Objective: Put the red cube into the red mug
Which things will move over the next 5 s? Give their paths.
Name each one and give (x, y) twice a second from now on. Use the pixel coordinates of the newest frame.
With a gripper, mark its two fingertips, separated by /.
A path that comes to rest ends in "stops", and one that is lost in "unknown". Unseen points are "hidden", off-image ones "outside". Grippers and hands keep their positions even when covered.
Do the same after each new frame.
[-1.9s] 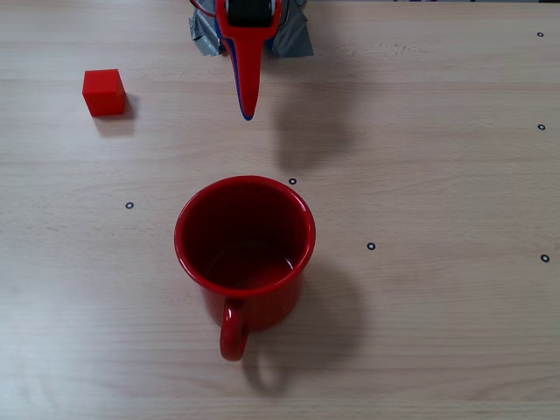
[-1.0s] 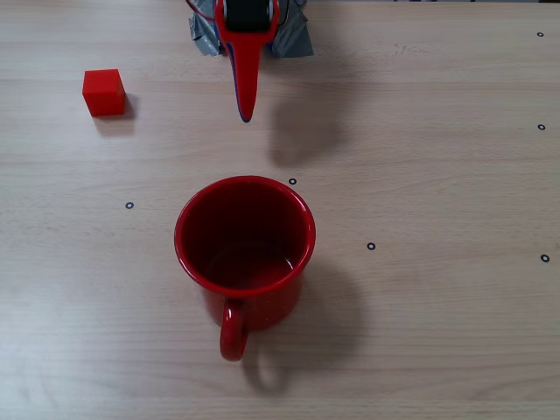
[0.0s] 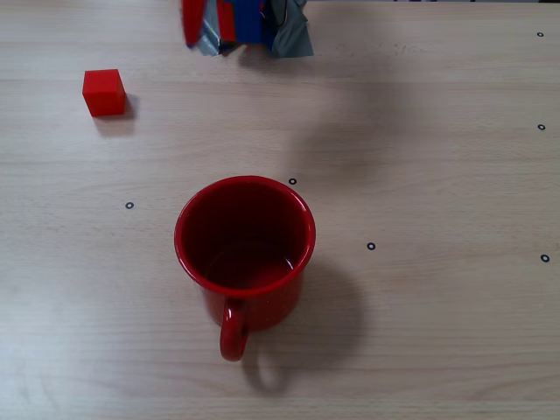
red and blue gripper: (191, 44)/(191, 47) (147, 14)/(147, 14) outside outside (85, 13)/(88, 8) (79, 23)/(83, 18) (89, 35)/(94, 31) (97, 57)/(101, 44) (83, 92)/(96, 51) (86, 122)/(96, 74) (96, 130)/(103, 79)

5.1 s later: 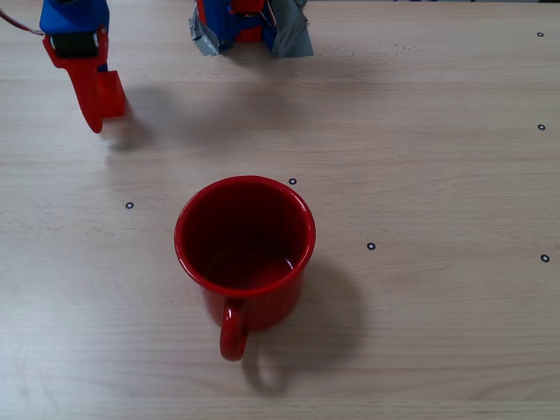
red cube: (104, 94) (104, 94) (104, 94) (111, 89) (97, 68) (81, 36) (93, 5) (154, 0) (206, 26) (226, 92) (241, 167)
red and blue gripper: (97, 131)/(104, 80) (102, 135)/(107, 80) (107, 121)/(108, 81) (111, 114)/(114, 78) (90, 94)/(101, 59) (66, 63)/(85, 28) (75, 27)/(96, 0) (144, 18)/(156, 0) (201, 53)/(206, 20) (224, 128)/(225, 78) (240, 202)/(240, 153)

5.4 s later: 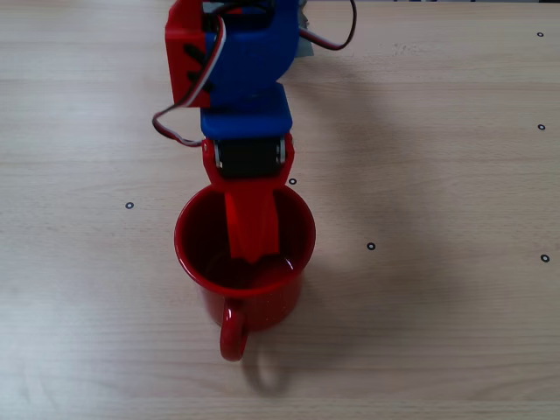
red cube: (253, 227) (252, 243) (252, 260) stops
red and blue gripper: (252, 261)/(251, 213) (248, 282)/(245, 216) (244, 303)/(239, 219) (235, 294)/(230, 213) (209, 141)/(209, 144) (208, 55)/(209, 58) (215, 38)/(216, 44) (233, 99)/(233, 103) (248, 115)/(248, 119) stops

